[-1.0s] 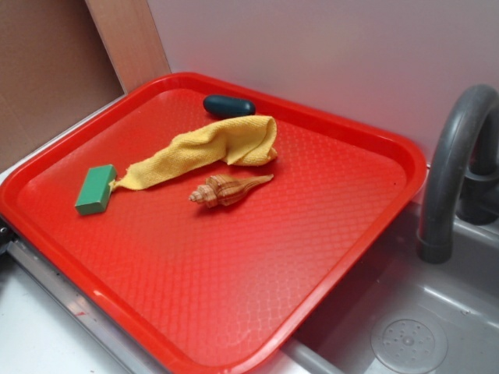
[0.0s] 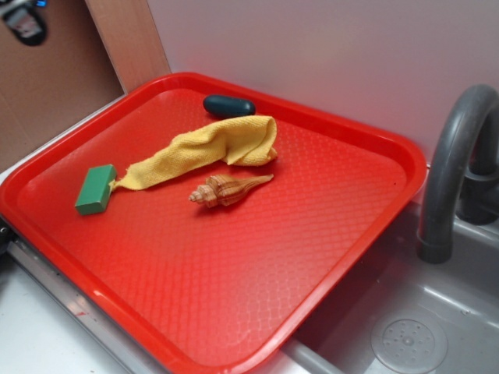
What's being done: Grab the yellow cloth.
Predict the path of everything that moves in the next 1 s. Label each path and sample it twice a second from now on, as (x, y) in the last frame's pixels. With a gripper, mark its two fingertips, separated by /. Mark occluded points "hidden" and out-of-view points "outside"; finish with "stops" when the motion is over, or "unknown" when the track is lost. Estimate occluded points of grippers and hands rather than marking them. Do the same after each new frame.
black robot gripper: (34, 41)/(36, 28) (139, 106)/(140, 90) (211, 158)/(214, 140)

